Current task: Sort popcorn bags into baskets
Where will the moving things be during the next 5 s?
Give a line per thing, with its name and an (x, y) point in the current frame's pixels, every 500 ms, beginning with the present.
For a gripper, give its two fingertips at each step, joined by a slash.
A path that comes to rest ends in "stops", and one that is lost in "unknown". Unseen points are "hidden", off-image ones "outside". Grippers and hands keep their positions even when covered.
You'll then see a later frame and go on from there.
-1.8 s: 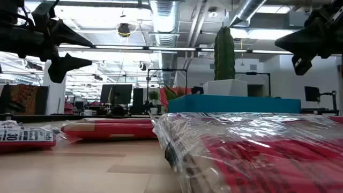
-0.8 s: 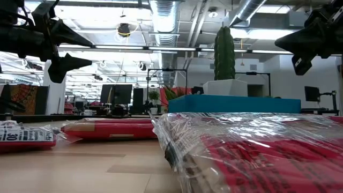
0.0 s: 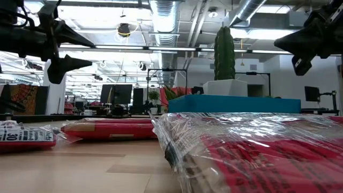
red popcorn bag in clear wrap: (268, 153) (268, 153) (268, 153) (268, 153) (268, 153) (268, 153) (266, 146) (263, 139) (255, 89) (241, 44) (215, 60)
robot's left gripper: (93, 62)/(93, 45) (92, 63)/(94, 47) (92, 64)/(94, 47) (91, 19)/outside (89, 2)/outside (92, 27)/(91, 4) (86, 43)/(88, 23) (83, 51)/(85, 31) (84, 52)/(88, 34) stops
robot's right gripper: (276, 42)/(274, 45) (274, 38)/(273, 42) (274, 26)/(273, 31) outside outside outside/(307, 58) outside/(298, 123) outside/(315, 157) (312, 126)/(312, 126) (247, 40)/(247, 40) (240, 56)/(240, 56)

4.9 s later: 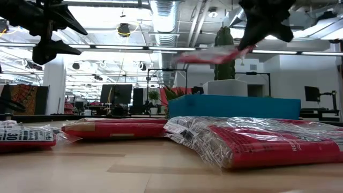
red popcorn bag in clear wrap: (214, 55) (219, 80) hidden hidden hidden hidden hidden hidden hidden hidden hidden
red popcorn bag in clear wrap: (267, 143) (267, 143) (267, 143) (267, 143) (267, 143) (267, 142) (267, 140) (267, 116) (266, 78) (265, 39) (244, 61)
robot's left gripper: (84, 52)/(88, 34) (84, 53)/(88, 35) (84, 53)/(89, 35) (84, 54)/(88, 37) (84, 56)/(90, 40) (85, 60)/(91, 44) (84, 60)/(90, 44) stops
robot's right gripper: (239, 50)/(239, 50) (238, 80)/(238, 80) (230, 90)/(232, 91) (213, 90)/(220, 94) (251, 32)/(244, 55) (314, 87)/(268, 98) (307, 166)/(267, 148) (313, 162)/(300, 156) (296, 108)/(295, 108) (256, 34)/(256, 34) (236, 56)/(236, 56)

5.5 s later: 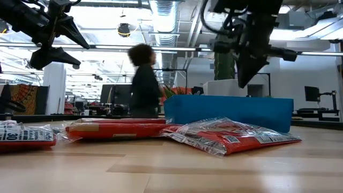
red popcorn bag in clear wrap: (229, 137) (229, 137) (237, 137) (244, 136) (251, 135) (245, 113) (239, 91) (234, 78) hidden hidden hidden
robot's left gripper: (83, 62)/(90, 47) (83, 62)/(90, 47) (82, 64)/(88, 50) (80, 66)/(87, 53) (80, 67)/(87, 53) (80, 67)/(87, 53) (80, 67)/(87, 53) (80, 67)/(87, 53) (80, 67)/(87, 53) (83, 64)/(88, 52) (104, 85)/(109, 81)
robot's right gripper: (238, 86)/(239, 87) (214, 47)/(215, 52) (238, 86)/(215, 92) (249, 152)/(232, 142) (254, 135)/(253, 135) (235, 38)/(235, 38) (222, 40)/(222, 40) (226, 71)/(226, 71) (232, 89)/(236, 89) (209, 83)/(218, 86) (191, 63)/(203, 74)

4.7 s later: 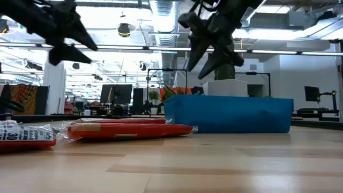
red popcorn bag in clear wrap: (121, 124) (121, 124) (121, 124) (121, 124) (117, 123) (116, 123) (116, 123) (113, 110) (109, 88) (105, 66) (138, 39)
red popcorn bag in clear wrap: (130, 131) (130, 131) (130, 131) (130, 131) (134, 132) (136, 132) (136, 132) (137, 131) (135, 132) stops
robot's left gripper: (95, 62)/(100, 51) (116, 82)/(120, 82) (134, 109)/(137, 108) (100, 131)/(101, 127) (70, 129)/(72, 122) (69, 131)/(73, 124) (71, 131)/(75, 124) (74, 130)/(78, 123) stops
robot's right gripper: (187, 70)/(198, 78) (197, 57)/(207, 71) (206, 54)/(215, 67) (209, 56)/(215, 67) (158, 27)/(161, 37) (132, 59)/(126, 57) (125, 112)/(112, 100) (132, 125)/(123, 113) (124, 108)/(124, 108) (112, 56)/(112, 56) (162, 34)/(162, 34)

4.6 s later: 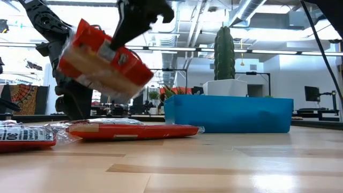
red popcorn bag in clear wrap: (105, 62) (147, 34) (189, 5) (201, 13) (212, 32) (221, 70) (210, 79) (213, 88) hidden hidden hidden
robot's left gripper: (74, 130)/(78, 124) (78, 129)/(82, 123) (86, 127)/(92, 120) (89, 126)/(98, 120) (89, 126)/(98, 119) (89, 126)/(97, 119) (89, 126)/(97, 119) (89, 126)/(97, 119) (89, 126)/(97, 119) (87, 126)/(93, 117) (85, 126)/(90, 117)
robot's right gripper: (114, 47)/(114, 47) (173, 29)/(173, 29) outside outside (203, 12)/(203, 12) (213, 53)/(213, 53) (202, 63)/(202, 63) (205, 73)/(206, 73) (179, 69)/(189, 73) (177, 54)/(175, 59) (123, 69)/(120, 74)

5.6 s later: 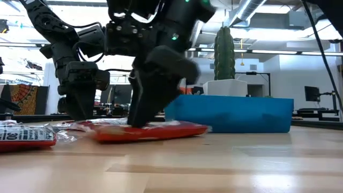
red popcorn bag in clear wrap: (148, 132) (144, 129) (130, 95) (155, 42) (209, 69) hidden hidden hidden hidden hidden hidden
robot's left gripper: (85, 128)/(90, 119) (86, 127)/(92, 119) (86, 128)/(93, 119) (85, 128)/(93, 119) (86, 128)/(95, 119) (86, 128)/(95, 119) (86, 128)/(94, 119) (86, 128)/(95, 119) (86, 128)/(95, 119) (71, 131)/(80, 123) (89, 127)/(99, 121)
robot's right gripper: (139, 137)/(133, 128) (147, 148)/(145, 144) (128, 96)/(128, 96) (152, 39)/(152, 39) (211, 73)/(211, 73) (231, 91)/(233, 91) (229, 96)/(236, 94) (194, 100)/(200, 99) (217, 110)/(221, 108) (205, 84)/(209, 83) (204, 58)/(207, 58)

